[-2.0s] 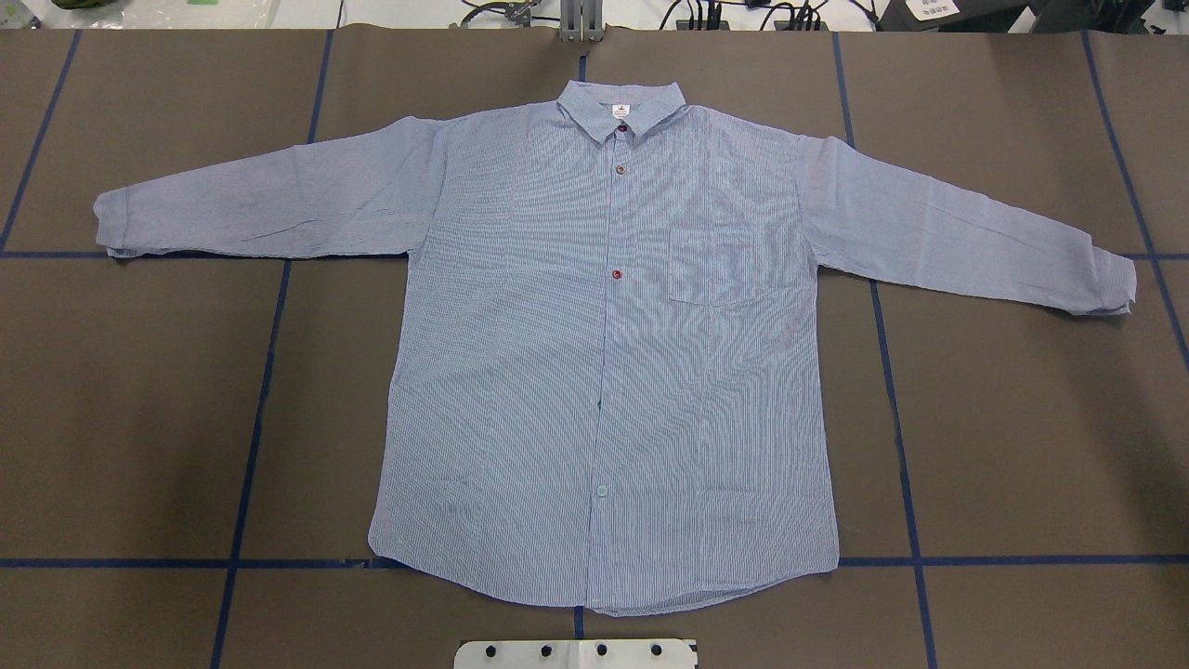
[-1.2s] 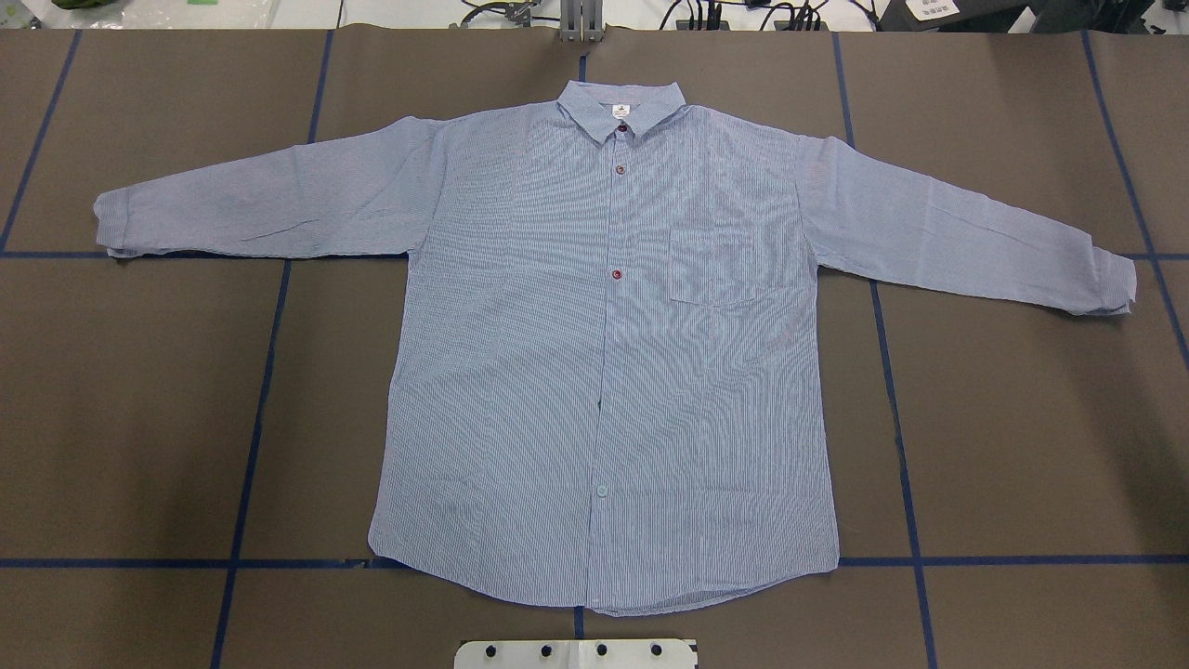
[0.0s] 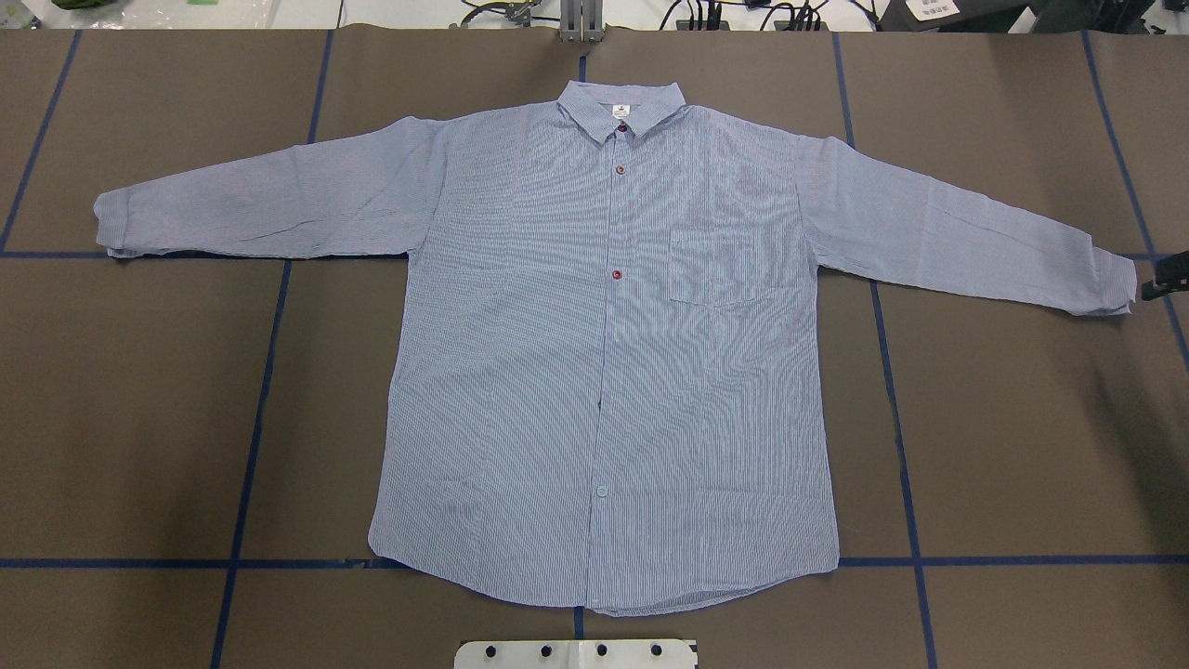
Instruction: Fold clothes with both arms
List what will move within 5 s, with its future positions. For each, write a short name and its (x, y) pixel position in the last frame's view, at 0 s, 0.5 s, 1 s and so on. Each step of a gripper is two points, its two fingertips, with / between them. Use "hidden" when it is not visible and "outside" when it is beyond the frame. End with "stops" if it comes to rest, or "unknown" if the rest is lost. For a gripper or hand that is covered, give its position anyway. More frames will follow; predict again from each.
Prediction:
light blue striped shirt: (611, 327) (611, 327) (611, 327) (611, 327) (610, 327) (601, 329) (584, 334) (573, 337) stops
robot's right gripper: (1149, 292)/outside (1116, 285)/(1171, 300) (1102, 292)/(1155, 306) (1101, 299)/(1145, 311) (1110, 297)/(1111, 297) (1037, 231)/(1037, 231) (753, 207)/(754, 207) (585, 204)/(585, 205) (532, 210)/(533, 210) (510, 223)/(511, 224) (456, 213)/(503, 241)

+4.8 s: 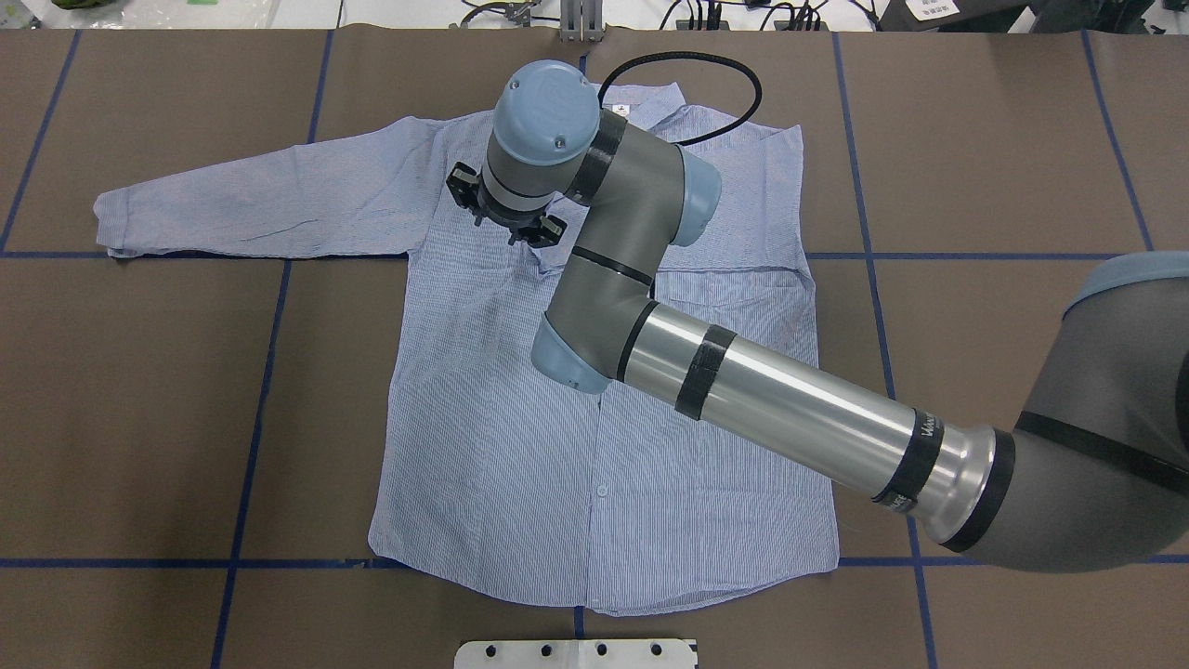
robot's left gripper: outside outside outside (7, 213)/(60, 212) (93, 227)/(125, 227) (105, 240)/(137, 239) (100, 249)/(138, 248) (93, 248)/(131, 245) (96, 243)/(130, 241) (113, 236)/(113, 236) (138, 194)/(139, 194)
robot's right gripper: (484, 222)/(508, 236) (459, 201)/(520, 240) (605, 202)/(665, 242) (716, 207)/(777, 244) (741, 217)/(803, 253) (740, 218)/(802, 254) (735, 225)/(797, 259) stops

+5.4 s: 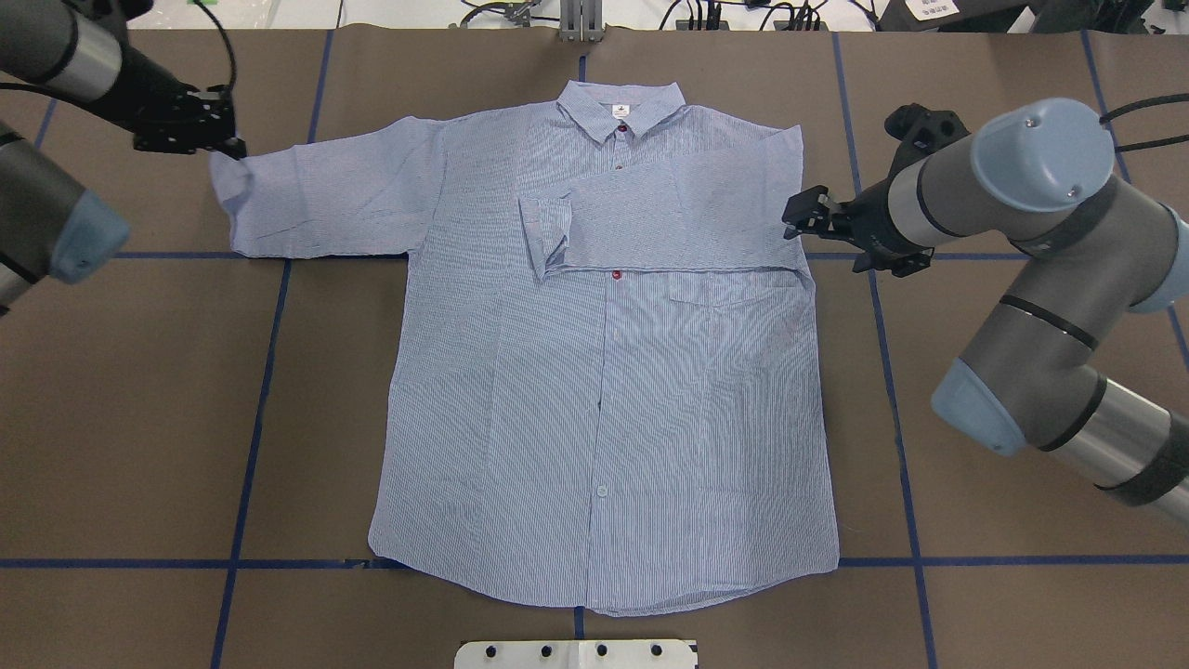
light blue striped shirt: (583, 342) (602, 351) (606, 353) stops
robot's left gripper: (253, 154)/(254, 154) (521, 191)/(522, 191) (649, 211)/(650, 210) (687, 226)/(688, 226) (703, 236)/(706, 234) (723, 245)/(733, 237) (651, 285)/(683, 261) (520, 323)/(553, 307) (474, 333)/(510, 318) stops
robot's right gripper: (792, 232)/(855, 262) (908, 229)/(975, 252) (934, 233)/(1002, 254) (938, 236)/(1006, 257) (943, 241)/(1011, 261) (951, 250)/(1018, 270) (871, 298)/(931, 329) (795, 427)/(854, 467) (796, 523)/(853, 562) (797, 540)/(851, 576) (797, 542)/(848, 575)

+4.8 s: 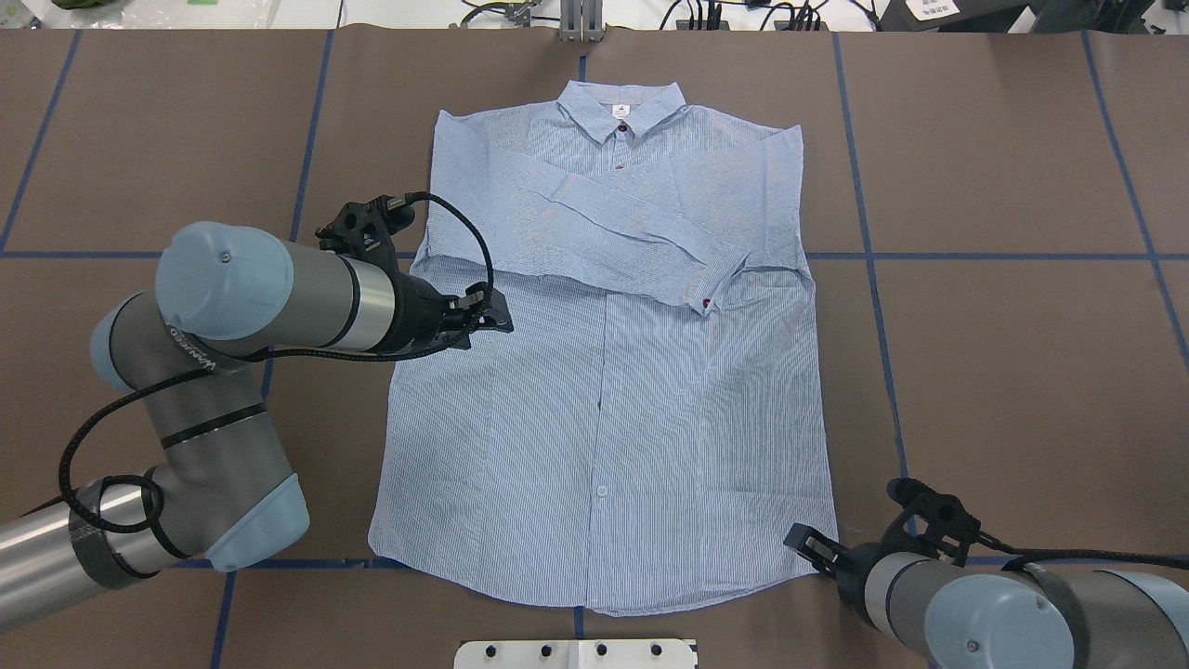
robot's left gripper: (471, 339)/(510, 323) (471, 339)/(509, 324) (470, 341)/(509, 325) (427, 386)/(466, 370) (393, 491)/(433, 474) (382, 521)/(422, 504) (369, 525)/(408, 509) (363, 536)/(402, 521) (364, 546)/(404, 531) (366, 547)/(398, 534) (380, 538)/(381, 537)
robot's right gripper: (797, 542)/(849, 576) (803, 542)/(845, 570) (824, 555)/(828, 557) (822, 558)/(824, 559) (830, 552)/(831, 553) stops

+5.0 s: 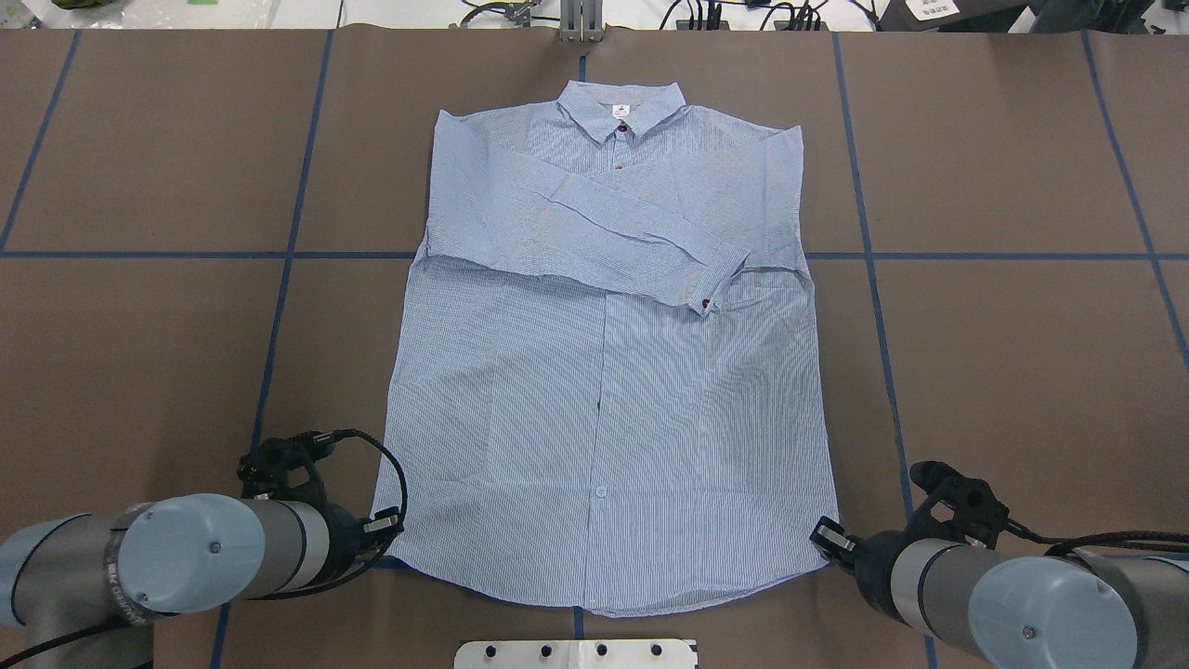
light blue striped shirt: (611, 355) (611, 361) (610, 370) (609, 351) (607, 315) (604, 270) (602, 248) (600, 238) stops
robot's left gripper: (380, 538)/(381, 538) (372, 546)/(373, 545) (378, 555)/(379, 554) (374, 441)/(374, 440) (343, 352)/(344, 351) (356, 292)/(356, 291) (333, 233)/(334, 232) (335, 221)/(336, 220) (377, 194)/(378, 193) (406, 167)/(406, 167) (418, 148)/(419, 148)
robot's right gripper: (828, 550)/(829, 551) (839, 552)/(840, 552) (855, 546)/(855, 547) (854, 434)/(854, 435) (851, 364)/(852, 365) (861, 299)/(861, 300) (860, 254)/(860, 255) (847, 222)/(847, 223) (823, 196)/(824, 197) (806, 167)/(807, 168) (803, 154)/(804, 154)

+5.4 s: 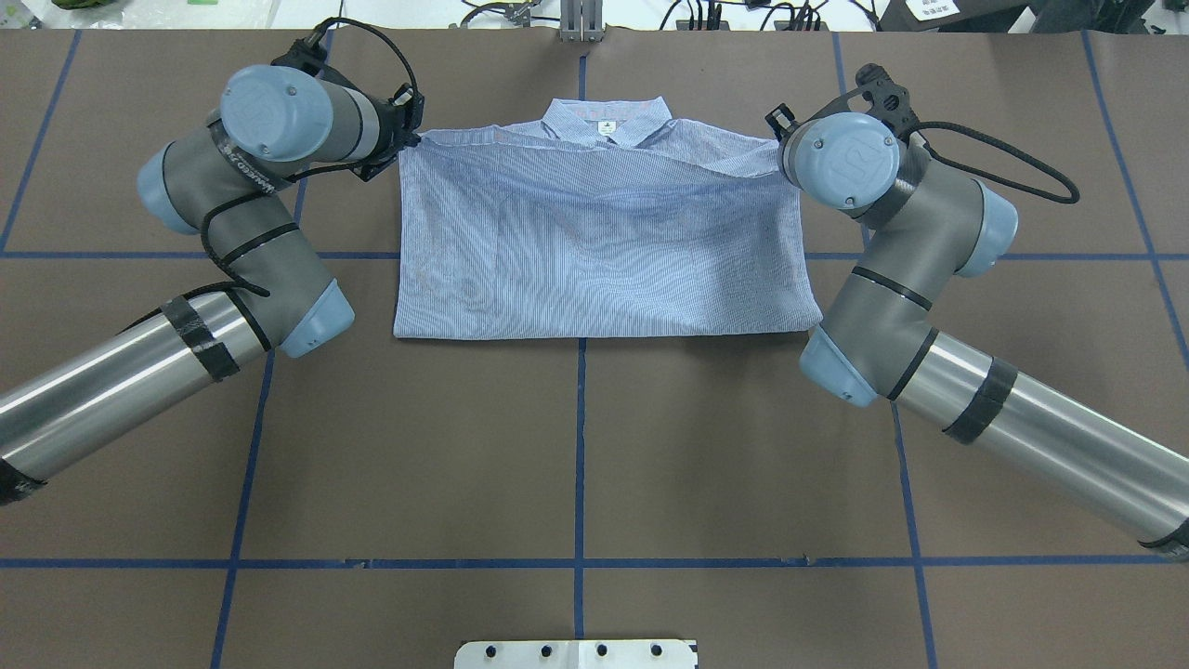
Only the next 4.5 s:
light blue striped shirt: (602, 230) (600, 227) (600, 227) (600, 227) (600, 227) (600, 227) (600, 227) (602, 235) (645, 337) (679, 482)
robot's left gripper: (414, 139)/(414, 138) (386, 129)/(406, 107) (367, 122)/(402, 88) (351, 133)/(387, 97) (347, 134)/(383, 98) (346, 134)/(382, 97) (345, 133)/(381, 97) (345, 132)/(381, 95) (337, 143)/(373, 103) (344, 209)/(393, 161)
robot's right gripper: (794, 151)/(795, 151) (786, 117)/(795, 129) (774, 97)/(813, 141) (789, 206)/(831, 255) (776, 267)/(816, 315) (787, 284)/(823, 327) (792, 298)/(813, 325) (801, 341)/(802, 342) (782, 509)/(783, 510) outside

